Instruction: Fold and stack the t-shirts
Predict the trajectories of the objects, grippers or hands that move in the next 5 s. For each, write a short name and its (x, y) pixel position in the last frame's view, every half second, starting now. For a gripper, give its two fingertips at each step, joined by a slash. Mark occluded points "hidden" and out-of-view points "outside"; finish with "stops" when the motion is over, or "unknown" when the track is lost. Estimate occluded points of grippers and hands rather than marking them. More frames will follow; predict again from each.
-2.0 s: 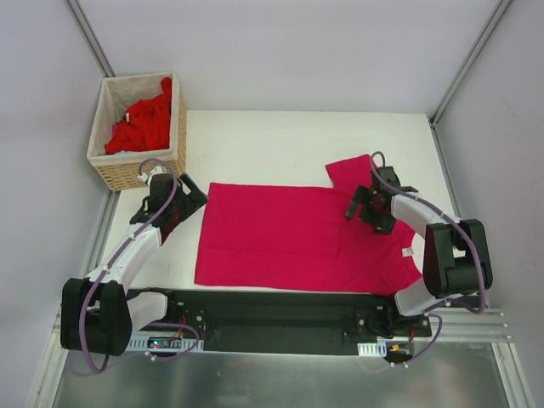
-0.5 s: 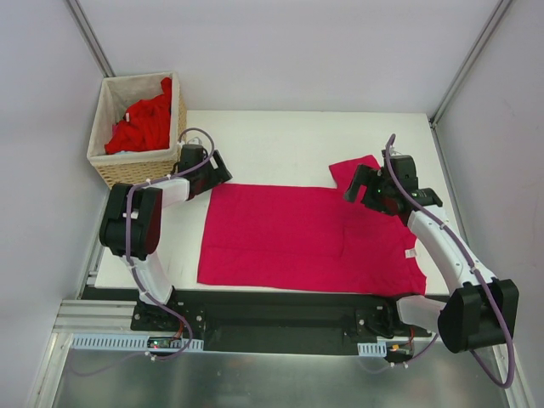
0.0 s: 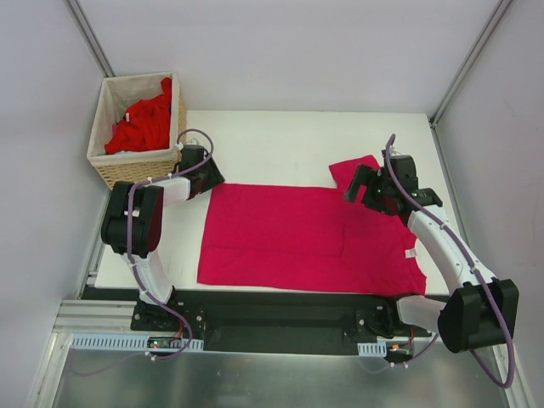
robot's right gripper: (344, 196)/(371, 205) (344, 197)/(371, 205) (350, 184)/(376, 194) (369, 153)/(390, 168) (365, 139)/(384, 153) (366, 145)/(382, 161) (366, 145)/(378, 159) (368, 153)/(373, 159) (370, 158)/(371, 159) (368, 160)/(368, 160) (372, 146)/(372, 146)

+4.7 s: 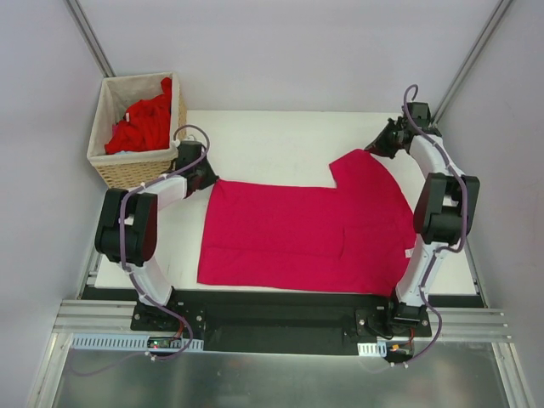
magenta t-shirt: (314, 232) (314, 233) (314, 240) (313, 248) (312, 253) stops
robot's left gripper: (216, 178)/(216, 178) (215, 187)/(216, 187) (207, 204)/(207, 204) (205, 210)/(206, 209) (207, 217)/(208, 217) (204, 222)/(205, 222) (204, 223)/(205, 223) (192, 231)/(215, 218) (201, 230)/(222, 218) (215, 186)/(236, 177) (222, 204)/(242, 195)
robot's right gripper: (368, 150)/(368, 150) (378, 159)/(378, 159) (390, 201)/(390, 201) (396, 236)/(396, 236) (392, 250)/(392, 250) (390, 252)/(390, 252) (377, 243)/(403, 261) (372, 239)/(397, 256) (359, 235)/(384, 249) (353, 216)/(378, 229) (354, 214)/(379, 227)

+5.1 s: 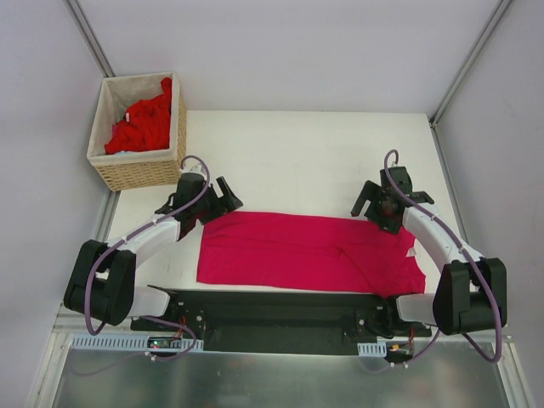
magenta t-shirt: (312, 253) (312, 253) (307, 249) (302, 244) (300, 242) (299, 241) (300, 238) (301, 232) (307, 225) (312, 217) (314, 214)
robot's left gripper: (221, 212)/(241, 202) (218, 214)/(239, 204) (219, 209)/(240, 198) (215, 196)/(235, 184) (210, 188)/(231, 173) (205, 179)/(227, 164) (200, 184)/(221, 168) stops
robot's right gripper: (354, 214)/(379, 227) (355, 215)/(380, 227) (355, 215)/(381, 227) (354, 212)/(380, 224) (354, 211)/(379, 223) (357, 215)/(381, 228) (356, 213)/(378, 228) (356, 194)/(376, 210) (359, 172)/(378, 189) (364, 159)/(385, 175) (354, 190)/(375, 201)

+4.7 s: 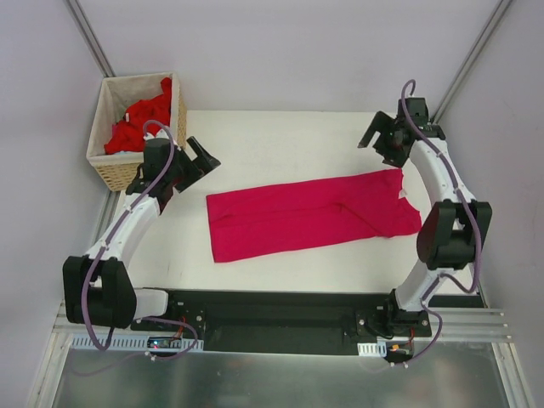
robot's left gripper: (197, 177)/(218, 162) (197, 185)/(218, 170) (197, 186)/(218, 171) (197, 187)/(218, 172) (197, 188)/(218, 173) (197, 189)/(219, 174) (197, 190)/(219, 175) (198, 190)/(219, 175) (203, 190)/(224, 176) (204, 200)/(225, 186) (205, 202)/(226, 188)
robot's right gripper: (361, 147)/(384, 161) (355, 193)/(375, 204) (359, 189)/(374, 197) (363, 192)/(370, 196) (366, 194)/(368, 195) (364, 195)/(364, 195) (353, 215)/(353, 215) (341, 219)/(369, 224) (361, 181)/(388, 192) (369, 163)/(393, 176) (389, 166)/(412, 181)

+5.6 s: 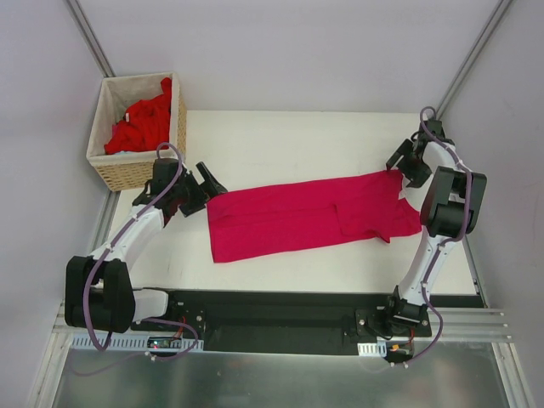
robot's right gripper: (389, 171)/(407, 185) (390, 167)/(404, 178) (397, 172)/(397, 172) (397, 168)/(400, 170) (391, 156)/(410, 171) (366, 193)/(387, 205) (349, 196)/(371, 205) (340, 209)/(353, 212) (341, 221)/(349, 223) stops

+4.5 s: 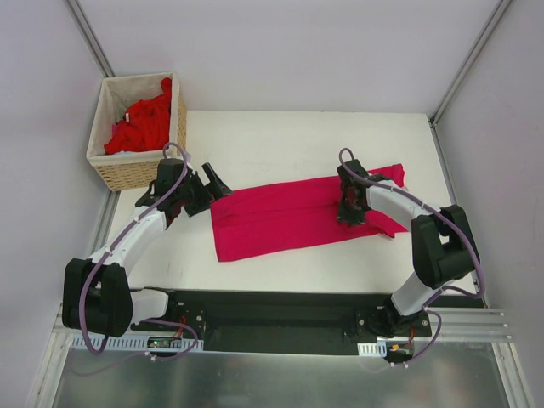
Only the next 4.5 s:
robot's left gripper: (210, 204)/(232, 191) (210, 204)/(232, 191) (210, 204)/(232, 191) (210, 204)/(231, 191) (210, 204)/(231, 191) (210, 204)/(231, 191) (210, 204)/(231, 191) (210, 204)/(231, 191) (214, 204)/(236, 192) (227, 214)/(249, 205)
robot's right gripper: (342, 223)/(348, 225) (343, 224)/(349, 226) (346, 226)/(348, 226) (346, 228)/(348, 228) (344, 228)/(350, 229) (347, 229)/(347, 229) (345, 228)/(345, 228) (337, 229)/(344, 230) (338, 194)/(366, 199) (369, 201)/(393, 212)

